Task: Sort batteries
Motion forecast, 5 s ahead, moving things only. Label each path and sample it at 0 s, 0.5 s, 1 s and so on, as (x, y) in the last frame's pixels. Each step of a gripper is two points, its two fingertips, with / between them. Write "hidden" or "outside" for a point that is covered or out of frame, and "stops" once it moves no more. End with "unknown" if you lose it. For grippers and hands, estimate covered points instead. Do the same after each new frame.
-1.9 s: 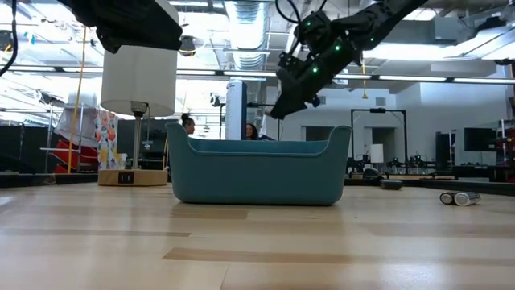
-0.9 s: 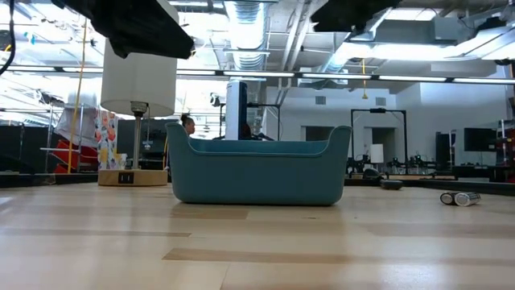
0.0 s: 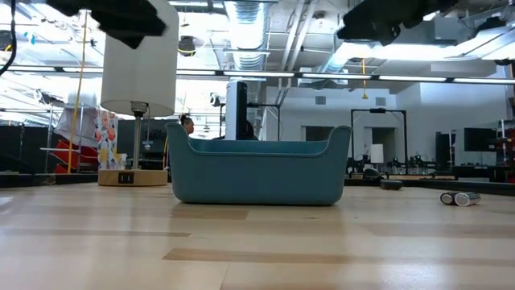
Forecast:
robot's left gripper: (164, 28)/(146, 12) outside outside outside outside outside outside outside outside outside outside
robot's right gripper: (342, 19)/(337, 34) outside/(281, 2) outside outside outside outside outside outside outside outside outside

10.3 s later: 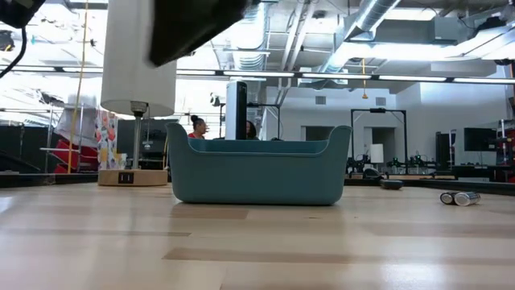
robot's left gripper: outside (56, 5)/outside (93, 34)/(76, 22) (70, 69)/(52, 60) (71, 69)/(53, 61) (33, 120)/outside outside outside outside outside outside
robot's right gripper: (155, 60)/(180, 51) outside (253, 59)/(263, 57) (264, 111)/(275, 113) (257, 111)/(271, 115) (239, 56)/(252, 62) outside outside outside/(76, 10) outside/(24, 145) outside/(35, 152)

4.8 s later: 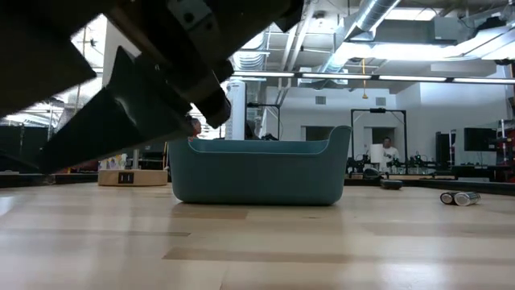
robot's right gripper: outside/(41, 159) outside/(41, 152) outside/(44, 153) outside/(48, 153) outside/(49, 154) outside/(51, 155) outside/(51, 155) outside/(51, 155) outside/(55, 157) stops

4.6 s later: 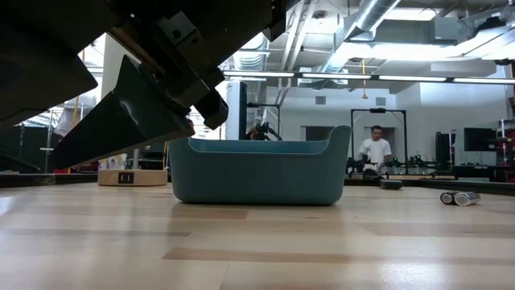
dark battery with silver end: hidden hidden hidden hidden (112, 43) (201, 60) (247, 73) (257, 80) hidden hidden hidden
robot's left gripper: outside outside outside outside (99, 65)/(64, 65) (219, 53)/(210, 47) (258, 74)/(255, 68) (262, 83)/(261, 77) (262, 93)/(261, 87) (254, 100)/(258, 96) (218, 51)/(213, 36)
robot's right gripper: outside/(57, 158) outside/(59, 160) outside/(71, 162) outside/(86, 137) outside outside (321, 5)/(338, 13) (319, 12)/(335, 17) (319, 12)/(335, 18) (320, 13)/(337, 20) (368, 57)/(386, 62)

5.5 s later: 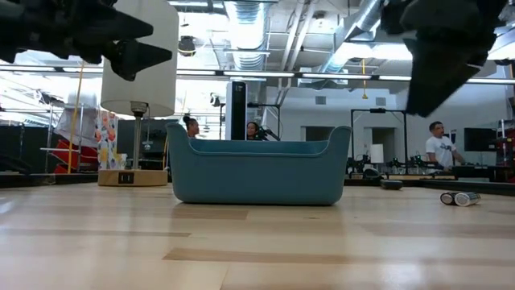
black and copper battery: (452, 198) (452, 198) (455, 198) (461, 198) (466, 198) (474, 199) (482, 200) (490, 201) (489, 201) (474, 197) (450, 186)
robot's right gripper: (406, 115)/(419, 115) (435, 172)/(444, 169) (425, 180)/(435, 177) (435, 196)/(445, 193) (435, 196)/(448, 190) (459, 209)/(483, 202) (470, 210)/(508, 209) (481, 211)/(508, 211) (485, 216)/(491, 215) (473, 203)/(476, 203) (444, 190)/(447, 190)

